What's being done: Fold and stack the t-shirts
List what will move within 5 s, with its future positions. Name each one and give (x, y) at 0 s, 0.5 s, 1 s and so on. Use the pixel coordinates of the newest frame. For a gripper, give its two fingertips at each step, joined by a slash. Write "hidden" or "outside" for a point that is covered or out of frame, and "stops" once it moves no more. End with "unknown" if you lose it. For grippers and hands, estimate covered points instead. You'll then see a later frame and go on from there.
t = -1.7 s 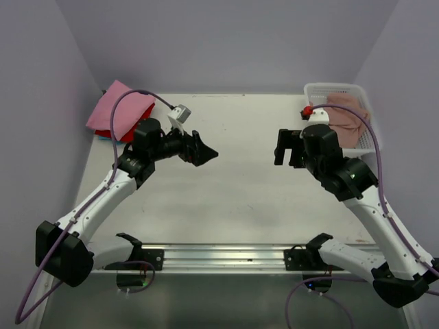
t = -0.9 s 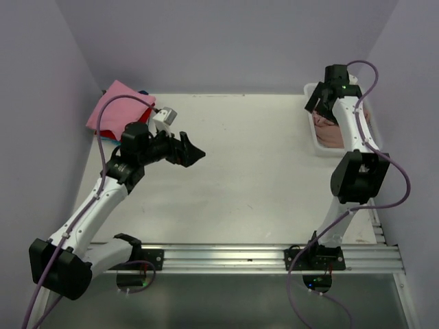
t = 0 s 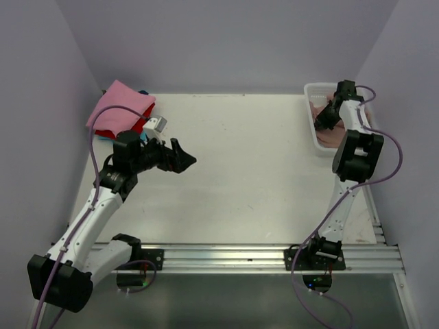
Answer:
dusty pink t-shirt with pixel-art print: (340, 123) (316, 108) (271, 127) (233, 151) (223, 160) (222, 173) (224, 184) (226, 188) (227, 189) (229, 187) (222, 171)
robot's left gripper: (178, 154)/(195, 159) (179, 155)/(196, 160) (181, 161)/(197, 166) (184, 178)/(197, 179) (189, 182)/(198, 179) (187, 179)/(197, 169) (194, 158)/(204, 148) (193, 176)/(206, 167) (206, 171)/(215, 161) (217, 149)/(217, 149) (217, 102)/(217, 102)
robot's right gripper: (314, 128)/(315, 128) (333, 68)/(333, 68) (283, 75)/(283, 75) (235, 108)/(235, 108) (214, 142)/(214, 142) (227, 165)/(227, 165) (239, 189)/(239, 189) (239, 188)/(239, 188) (240, 192)/(240, 192) (243, 195)/(243, 195) (246, 190)/(266, 185)

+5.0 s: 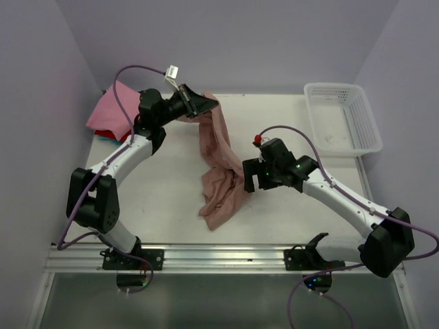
dusty pink t-shirt with pixel-art print: (221, 169) (227, 178) (228, 179) (235, 178) (244, 183) (244, 184) (245, 184) (237, 172) (233, 165) (237, 171) (238, 171)
robot's left gripper: (217, 102)/(218, 102) (227, 117)/(227, 117) (227, 121)/(227, 121) (207, 134)/(220, 130) (209, 196)/(225, 196) (199, 190)/(219, 192) (214, 191)/(217, 191) (215, 166)/(215, 166) (164, 132)/(184, 131) (178, 153)/(196, 153) (181, 166)/(196, 165)
robot's right gripper: (245, 188)/(266, 183) (222, 151)/(242, 145) (229, 143)/(229, 143) (256, 132)/(256, 132) (281, 153)/(281, 153) (282, 154)/(282, 154) (284, 155)/(284, 155) (287, 161)/(287, 161) (291, 167)/(291, 167) stops

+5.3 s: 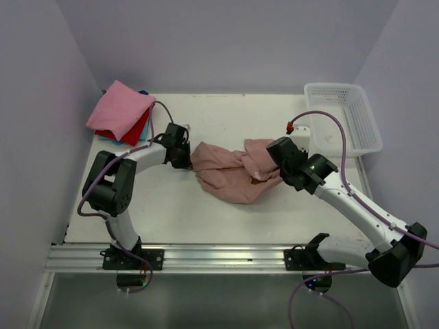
dusty pink t-shirt with pixel-art print: (238, 171) (237, 170) (215, 159) (205, 152) (207, 158) (208, 160) (209, 161) (208, 161) (209, 164) stops
robot's left gripper: (190, 167)/(191, 167) (189, 128)/(189, 128) (168, 86)/(169, 86) (166, 75)/(166, 75) (167, 92)/(167, 92) (167, 99)/(167, 99) (169, 105)/(169, 105) (169, 109)/(169, 109) (164, 110)/(164, 110) stops
robot's right gripper: (292, 167)/(293, 167) (294, 172)/(294, 172) (284, 199)/(290, 200) (267, 182)/(288, 183) (247, 138)/(257, 138) (228, 128)/(238, 129) (219, 136)/(229, 138) (227, 139)/(227, 139) (251, 163)/(251, 163) (251, 172)/(266, 171) (252, 145)/(261, 145)

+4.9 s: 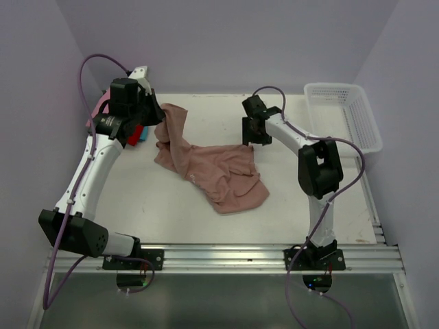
robot's right gripper: (248, 144)/(262, 144) (248, 148)/(257, 148) (238, 135)/(248, 136) (237, 138)/(245, 139) (241, 146)/(251, 147) (244, 150)/(254, 151) (244, 148)/(257, 148) (240, 137)/(253, 138) (243, 144)/(255, 145) (245, 147)/(251, 147) (252, 146)/(252, 146)

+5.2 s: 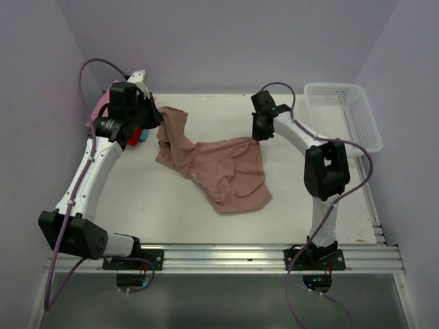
dusty pink t-shirt with pixel-art print: (215, 164) (215, 136) (213, 142) (214, 171) (205, 181) (189, 180) (226, 212) (220, 202) (220, 181) (222, 166) (222, 167)
robot's left gripper: (162, 117)/(162, 117) (146, 95)/(146, 95) (94, 82)/(95, 82) (99, 79)/(99, 79) (152, 77)/(152, 77) (44, 186)/(44, 186) (138, 95)/(139, 95) (156, 127)/(157, 127) (157, 107)/(157, 107) (154, 91)/(174, 90) (141, 87)/(165, 85)
robot's right gripper: (258, 139)/(258, 139) (298, 100)/(298, 100) (359, 110)/(360, 110) (360, 102)/(360, 102) (298, 101)/(298, 101) (408, 172)/(408, 172) (318, 120)/(319, 120) (285, 134)/(285, 134) (288, 117)/(288, 117) (281, 111)/(301, 113) (286, 98)/(311, 103)

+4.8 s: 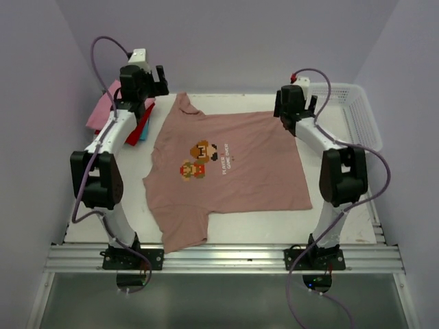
robot's left gripper: (144, 84)/(166, 82) (163, 145)/(183, 145) (172, 202)/(188, 199) (170, 237)/(189, 235) (167, 245)/(184, 242) (171, 246)/(181, 244) (179, 243)/(180, 243) (190, 214)/(191, 214) (182, 211)/(183, 211) (178, 205)/(179, 205) (179, 205)/(180, 205)
robot's right gripper: (284, 110)/(306, 114) (282, 133)/(308, 135) (282, 168)/(308, 171) (277, 177)/(302, 179) (273, 182)/(296, 183) (273, 182)/(296, 183) (279, 181)/(303, 184) (289, 193)/(311, 203) (302, 197)/(314, 208) (306, 210)/(311, 215) (302, 201)/(309, 208)

